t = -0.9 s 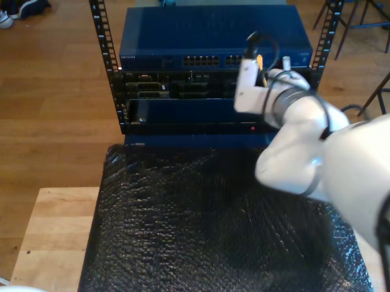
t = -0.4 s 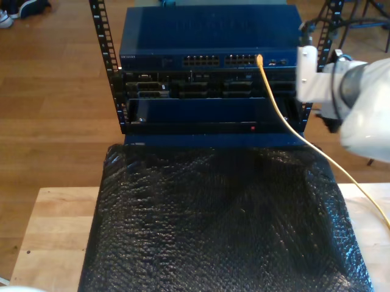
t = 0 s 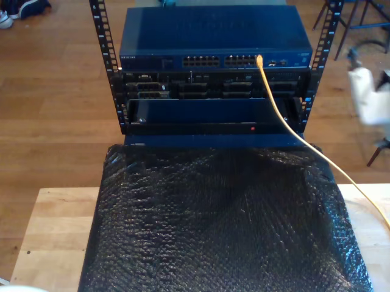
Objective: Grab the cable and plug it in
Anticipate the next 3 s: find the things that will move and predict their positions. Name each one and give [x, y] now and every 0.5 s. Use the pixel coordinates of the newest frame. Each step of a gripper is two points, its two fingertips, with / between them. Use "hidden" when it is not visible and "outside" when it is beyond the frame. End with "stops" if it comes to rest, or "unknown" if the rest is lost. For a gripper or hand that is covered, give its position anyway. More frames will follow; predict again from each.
robot's right gripper: outside/[384, 110] outside outside outside outside outside outside

